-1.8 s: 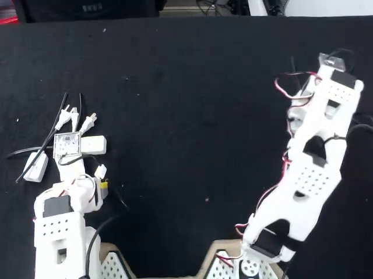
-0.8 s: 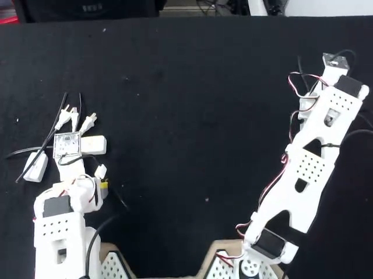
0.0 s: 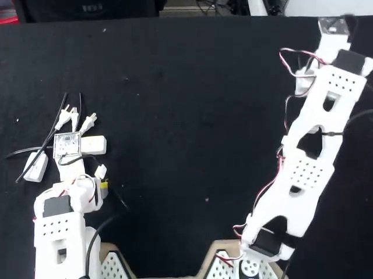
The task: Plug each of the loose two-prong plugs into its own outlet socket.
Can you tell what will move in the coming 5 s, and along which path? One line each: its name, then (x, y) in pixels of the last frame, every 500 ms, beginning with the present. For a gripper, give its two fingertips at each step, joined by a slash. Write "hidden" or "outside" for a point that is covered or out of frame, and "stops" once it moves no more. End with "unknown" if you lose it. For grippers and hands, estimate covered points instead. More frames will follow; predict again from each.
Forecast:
white outlet socket with black cord: (36, 166) (36, 166) (36, 166) (36, 166) hidden hidden hidden (13, 158) stops
left gripper: (75, 179)/(105, 181) (75, 179)/(105, 181) (75, 179)/(105, 181) (70, 174)/(100, 175) (44, 172)/(72, 174) (25, 163)/(51, 166) outside outside (0, 146)/(12, 158) (1, 144)/(19, 154) (4, 145)/(24, 153)
right gripper: (300, 96)/(322, 100) (260, 114)/(281, 114) (221, 131)/(240, 127) (195, 150)/(214, 144) (191, 157)/(209, 150) stops

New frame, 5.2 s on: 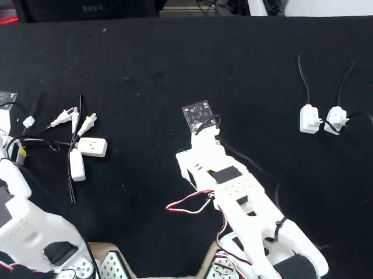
white outlet socket with black cord: (14, 155) hidden hidden hidden hidden (128, 157) (124, 152) (117, 150) (117, 150) (117, 150) (124, 154)
white two-prong plug with black cord: (62, 118) (62, 120) (60, 122) hidden hidden (59, 123) (59, 123) (59, 123) hidden hidden (40, 126)
white outlet socket with black cord: (77, 164) (78, 166) (76, 167) hidden hidden hidden hidden (75, 167) (59, 164) hidden hidden
white two-prong plug with black cord: (75, 119) (76, 121) (74, 121) hidden hidden (72, 121) (72, 121) hidden hidden hidden (50, 121)
white two-prong plug with black cord: (88, 124) (88, 125) (87, 125) hidden hidden (86, 125) (86, 125) hidden hidden hidden (60, 122)
left gripper: (6, 146)/(24, 155) (2, 151)/(20, 158) outside outside (105, 131)/(124, 135) (122, 147)/(142, 153) (108, 142)/(131, 145) (82, 139)/(107, 142) (56, 134)/(81, 130) (72, 128)/(98, 128) (90, 141)/(115, 144)
right gripper: (191, 158)/(209, 151) (191, 158)/(209, 151) (191, 158)/(209, 151) (195, 156)/(214, 149) (203, 153)/(223, 148) stops

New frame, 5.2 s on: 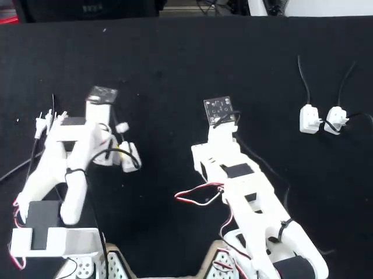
white outlet socket with black cord: (129, 157) (134, 158) (138, 168) (148, 171) (158, 167) (162, 160) (164, 152) stops
left gripper: (98, 151)/(121, 156) (102, 139)/(126, 143) (103, 148)/(131, 144) (119, 160)/(145, 157) (140, 160)/(162, 166) (111, 149)/(134, 155) (69, 134)/(96, 140) (32, 129)/(56, 137) (26, 125)/(47, 127) (31, 124)/(48, 124) (31, 122)/(41, 122)
right gripper: (205, 152)/(224, 148) (205, 152)/(224, 148) (205, 152)/(224, 148) (213, 149)/(233, 146) (227, 143)/(247, 142) (229, 142)/(250, 142) (229, 142)/(249, 142) (222, 143)/(242, 141) stops

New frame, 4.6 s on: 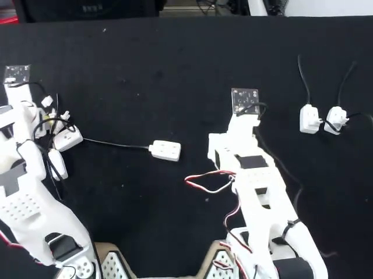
white two-prong plug with black cord: (42, 126) hidden hidden hidden hidden hidden (200, 169) (200, 169) hidden (189, 170) hidden
left gripper: (33, 124)/(48, 124) (31, 121)/(40, 121) (44, 118)/(53, 118) (78, 127)/(88, 128) (136, 151)/(146, 154) (163, 160)/(178, 164) (137, 149)/(164, 150) (96, 142)/(129, 139) stops
right gripper: (221, 143)/(241, 141) (221, 143)/(241, 141) (221, 143)/(241, 141) (228, 144)/(248, 144) (243, 148)/(264, 149) (247, 151)/(269, 154) (231, 157)/(253, 158) (198, 168)/(217, 166) (193, 169)/(206, 169) (188, 167)/(199, 168) (184, 170)/(193, 169)

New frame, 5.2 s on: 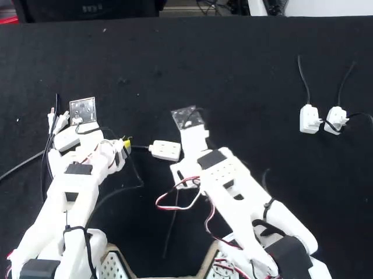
white two-prong plug with black cord: hidden hidden hidden (204, 145) (207, 154) (201, 158) (196, 166) (196, 168) (201, 156) (175, 119) (152, 117)
right gripper: (182, 171)/(191, 170) (184, 168)/(193, 167) (191, 155)/(200, 152) (203, 150)/(210, 145) (206, 158)/(212, 151) (200, 163)/(206, 156) (195, 172)/(201, 164) (195, 173)/(201, 166) (199, 161)/(207, 156) (171, 127)/(181, 124) (149, 127)/(159, 124)

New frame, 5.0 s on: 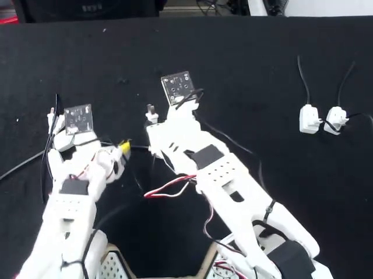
white two-prong plug with black cord: (152, 117) (156, 150) hidden hidden (147, 164) (148, 165) (152, 162) (160, 156) (167, 150) (170, 148) (174, 154)
left gripper: (93, 142)/(129, 141) (87, 139)/(124, 135) (97, 141)/(131, 138) (107, 142)/(139, 142) (110, 141)/(141, 140) (111, 142)/(141, 140) (109, 143)/(139, 141) (103, 142)/(135, 139) (98, 141)/(132, 138) (100, 140)/(133, 137) (105, 142)/(132, 138)
right gripper: (149, 127)/(159, 124) (154, 157)/(163, 151) (150, 163)/(159, 156) (147, 168)/(155, 162) (146, 170)/(154, 164) (147, 170)/(155, 164) (151, 168)/(160, 161) (158, 162)/(166, 156) (164, 156)/(173, 151) (167, 154)/(176, 149) (171, 159)/(180, 155)

